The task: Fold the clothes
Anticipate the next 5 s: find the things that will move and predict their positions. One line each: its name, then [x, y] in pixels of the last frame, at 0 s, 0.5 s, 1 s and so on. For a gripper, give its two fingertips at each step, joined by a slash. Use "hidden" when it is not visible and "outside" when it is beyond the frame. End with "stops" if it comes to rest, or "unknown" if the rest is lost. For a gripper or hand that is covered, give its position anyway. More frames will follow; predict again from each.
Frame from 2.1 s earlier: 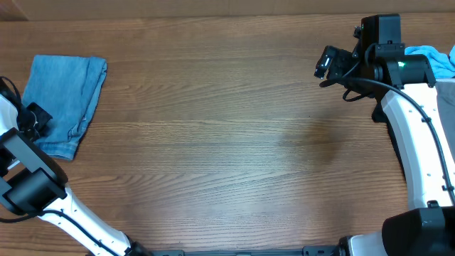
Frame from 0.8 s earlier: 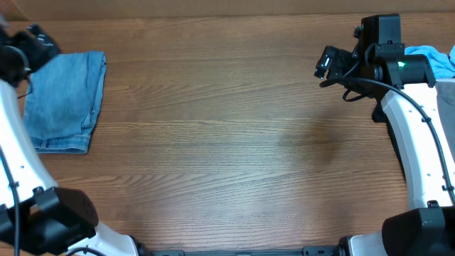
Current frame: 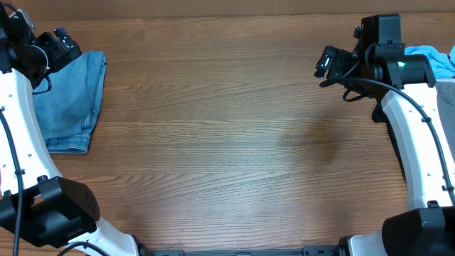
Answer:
robot's right gripper: [318, 70]/[352, 82] [318, 70]/[352, 82] [318, 70]/[352, 82] [318, 70]/[352, 82] [318, 70]/[352, 82] [318, 70]/[352, 82] [321, 72]/[363, 78] [401, 194]/[448, 186] [351, 151]/[388, 150] [330, 135]/[362, 135] [325, 140]/[356, 144]

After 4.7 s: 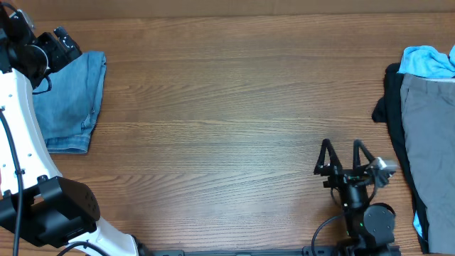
robot's left gripper: [45, 71]/[75, 47] [45, 71]/[75, 47] [45, 71]/[75, 47] [45, 71]/[75, 47] [62, 43]/[104, 26] [92, 76]/[146, 73] [101, 142]/[148, 140] [122, 126]/[156, 123] [122, 139]/[154, 135] [121, 146]/[151, 141] [126, 152]/[159, 148]

